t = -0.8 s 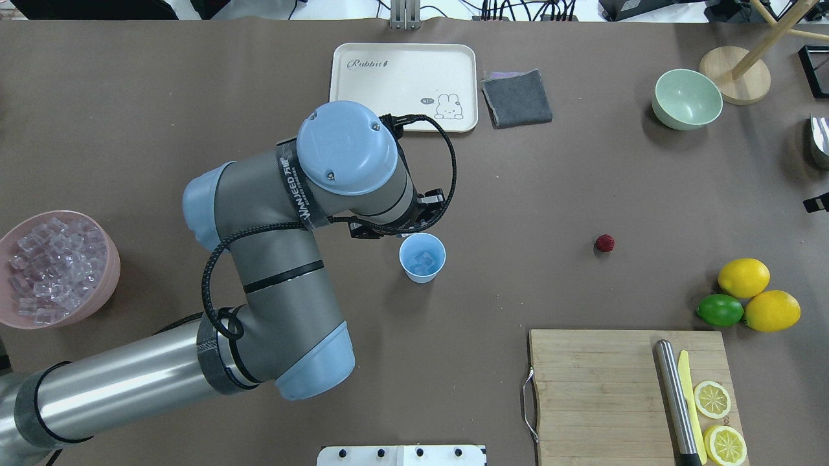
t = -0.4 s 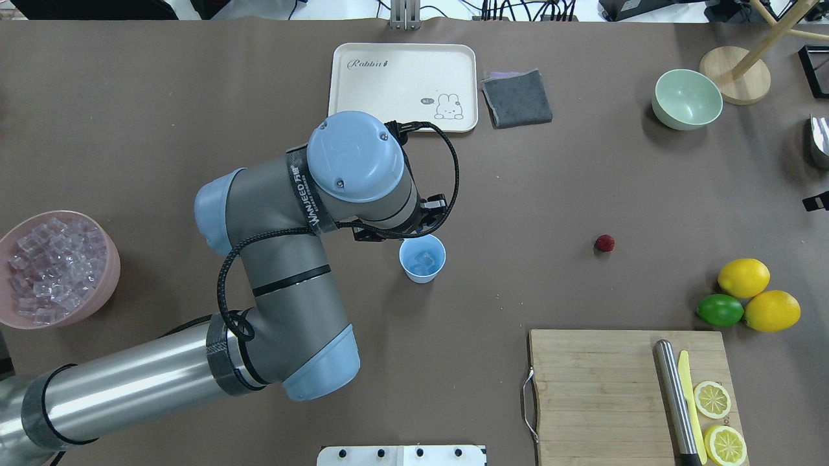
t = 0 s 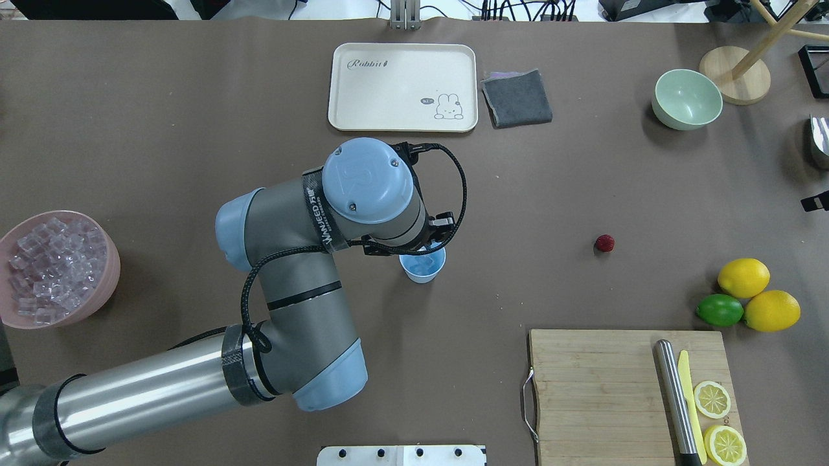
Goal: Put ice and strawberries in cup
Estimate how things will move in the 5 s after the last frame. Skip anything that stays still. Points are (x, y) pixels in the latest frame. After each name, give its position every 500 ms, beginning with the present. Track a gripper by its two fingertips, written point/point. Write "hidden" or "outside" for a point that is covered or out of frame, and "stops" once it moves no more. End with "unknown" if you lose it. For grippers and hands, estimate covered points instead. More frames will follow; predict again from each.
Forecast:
red strawberry: (604, 243) (604, 243) (604, 243) (604, 243) (604, 243) (604, 243) (604, 243) (603, 241) (554, 225) (510, 225) (431, 246)
robot's left gripper: (410, 248)/(425, 244) (387, 247)/(438, 235) (286, 189)/(339, 185) (229, 168)/(283, 168) (229, 167)/(283, 167) (233, 169)/(287, 167) (233, 169)/(287, 167) (233, 169)/(287, 167) (228, 167)/(282, 165) (184, 147)/(239, 150) (159, 141)/(215, 147)
robot's right gripper: (803, 207)/outside (780, 194)/(818, 184) (663, 192)/(705, 192) (570, 221)/(615, 220) (575, 237)/(620, 234) (584, 240)/(628, 234) (586, 242)/(625, 237) (593, 240)/(609, 238) (546, 220)/(563, 219) (461, 229)/(480, 230) (417, 243)/(435, 244)

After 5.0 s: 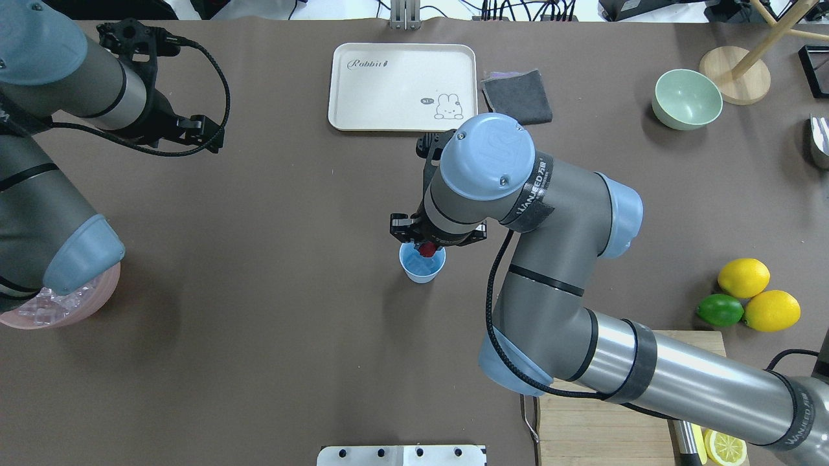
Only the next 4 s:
robot's left gripper: (159, 141)/(215, 147) (159, 140)/(214, 146) (156, 142)/(212, 147) (109, 130)/(165, 140) outside/(23, 145) outside outside outside outside
robot's right gripper: (416, 243)/(434, 244) (409, 248)/(427, 249) (400, 249)/(444, 250) (486, 211)/(538, 208) (658, 172)/(710, 164) outside outside outside outside

